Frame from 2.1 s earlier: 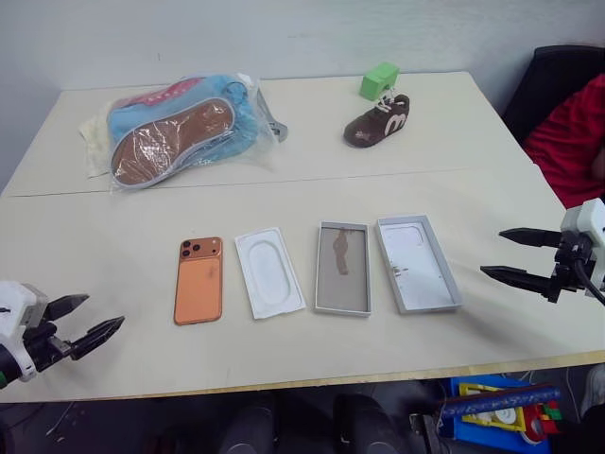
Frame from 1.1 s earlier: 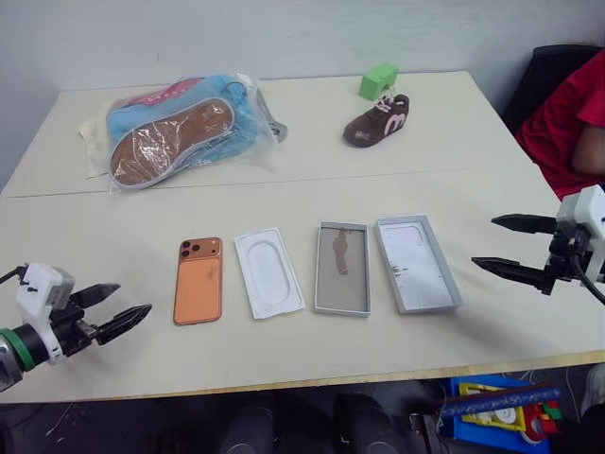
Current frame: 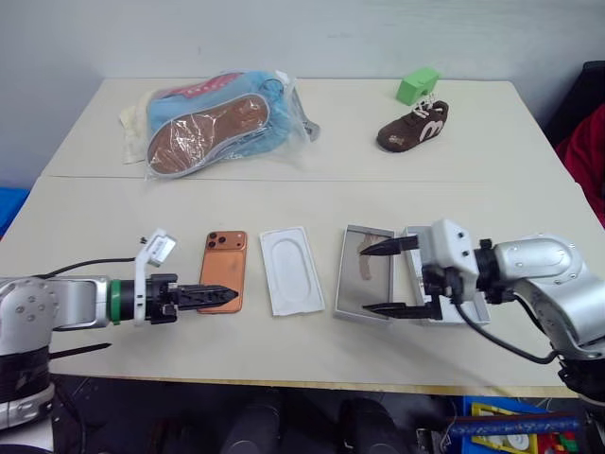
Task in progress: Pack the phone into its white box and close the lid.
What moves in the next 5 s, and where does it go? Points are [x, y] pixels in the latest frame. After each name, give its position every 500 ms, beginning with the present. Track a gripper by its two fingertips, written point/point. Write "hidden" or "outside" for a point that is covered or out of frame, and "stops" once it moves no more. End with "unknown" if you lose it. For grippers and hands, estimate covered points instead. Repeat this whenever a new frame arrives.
orange phone: [223, 271] [220, 272] [227, 269] [226, 269] [220, 271] [216, 272] [224, 270] [224, 270] [224, 270] [218, 272] [207, 276]
white insert tray: [291, 270] [288, 271] [300, 268] [310, 254] [295, 258] [305, 263] [337, 263] [353, 281] [357, 289] [352, 289] [343, 283]
box base with grey interior: [365, 274] [362, 273] [370, 276] [374, 278] [362, 283] [353, 288] [355, 288] [356, 288] [356, 288] [351, 288] [343, 285]
white box lid with phone picture: [445, 275] [441, 274] [445, 278] [443, 278] [439, 275] [437, 273] [446, 277] [446, 277] [446, 277] [442, 274] [430, 269]
left gripper: [239, 294]/[230, 299] [284, 291]/[272, 296] [299, 286]/[286, 290] [297, 280]/[291, 283] [279, 286]/[274, 289] [285, 292]/[280, 294] [317, 288]/[312, 291] [333, 305]/[329, 306] [348, 297]/[337, 301] [289, 273]/[293, 320] [286, 257]/[290, 305]
right gripper: [359, 253]/[361, 307] [347, 266]/[349, 320] [357, 269]/[356, 323] [360, 282]/[358, 330] [348, 313]/[348, 334] [335, 334]/[336, 339] [382, 295]/[378, 340] [425, 271]/[407, 322] [417, 273]/[400, 323] [353, 258]/[344, 286] [324, 260]/[327, 263]

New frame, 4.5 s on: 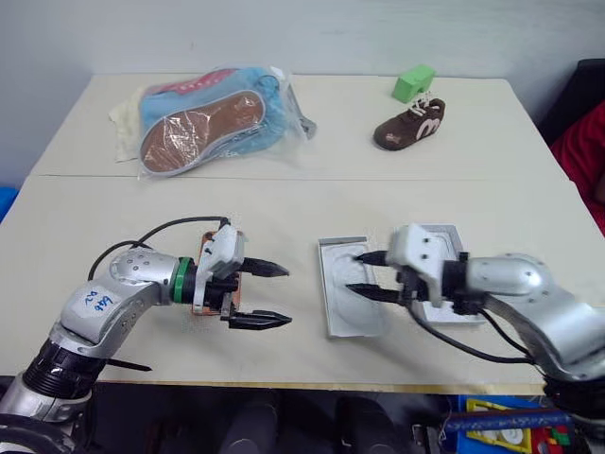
orange phone: [218, 272] [207, 276] [207, 276] [205, 277] [201, 277] [211, 274] [230, 270] [234, 271] [279, 275] [323, 278] [342, 280]
white insert tray: [352, 289] [343, 283] [341, 281] [337, 280] [333, 280] [339, 278] [339, 280] [334, 280] [338, 282] [342, 285] [344, 286]
box base with grey interior: [351, 288] [343, 285] [340, 283] [337, 282] [333, 282] [339, 280] [339, 282] [334, 282] [338, 284] [342, 286] [344, 287]
white box lid with phone picture: [442, 274] [430, 269] [430, 269] [424, 267] [420, 265] [426, 266] [425, 268] [420, 265] [424, 267] [428, 269] [431, 270]
left gripper: [289, 273]/[293, 320] [286, 257]/[290, 305] [291, 264]/[295, 311] [271, 262]/[277, 302] [172, 282]/[176, 294] [203, 286]/[192, 290] [244, 277]/[233, 283] [243, 292]/[237, 295] [291, 295]/[284, 298] [338, 299]/[331, 301] [344, 290]/[336, 304]
right gripper: [353, 258]/[344, 286] [324, 260]/[327, 263] [321, 252]/[323, 255] [332, 278]/[333, 281] [263, 270]/[264, 273] [250, 285]/[251, 288] [249, 286]/[250, 289] [269, 269]/[271, 271] [323, 263]/[317, 283] [377, 257]/[363, 294] [399, 258]/[382, 295]

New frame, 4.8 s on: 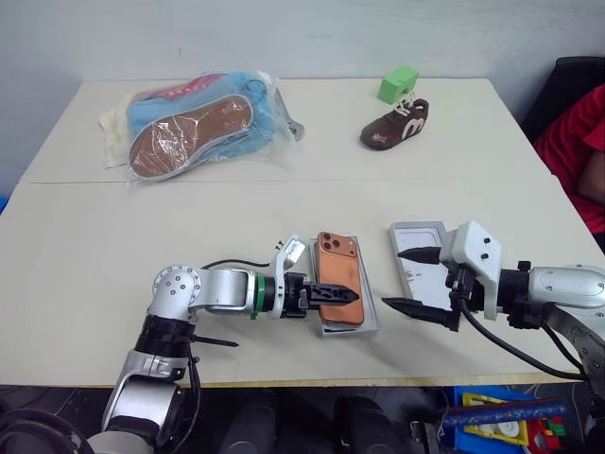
orange phone: [340, 279] [344, 282] [347, 286] [342, 285] [337, 284] [333, 283] [336, 283] [341, 283] [347, 283] [354, 284] [358, 284]
white insert tray: [343, 286] [346, 287] [348, 288] [342, 287] [337, 286] [333, 285] [336, 285] [341, 285] [347, 285] [354, 285] [358, 286]
box base with grey interior: [343, 287] [346, 287] [349, 288] [343, 287] [338, 286] [333, 285] [336, 285] [341, 285] [347, 285] [354, 285] [358, 286]
white box lid with phone picture: [430, 270] [432, 270] [434, 270] [383, 274] [321, 279] [258, 284] [290, 283] [325, 280] [340, 281] [353, 281] [359, 281]
left gripper: [360, 297]/[350, 302] [320, 280]/[315, 307] [281, 262]/[281, 312] [266, 259]/[268, 301] [244, 265]/[248, 293] [223, 271]/[228, 286] [262, 270]/[263, 276] [305, 263]/[305, 267] [313, 258]/[314, 263] [320, 263]/[323, 268] [317, 253]/[318, 256]
right gripper: [396, 254]/[381, 299] [402, 264]/[384, 290] [408, 274]/[388, 282] [362, 276]/[356, 280] [310, 276]/[309, 280] [257, 276]/[262, 281] [305, 279]/[302, 290] [360, 281]/[348, 300] [367, 315]/[359, 335] [363, 341]/[360, 350] [366, 329]/[366, 333]

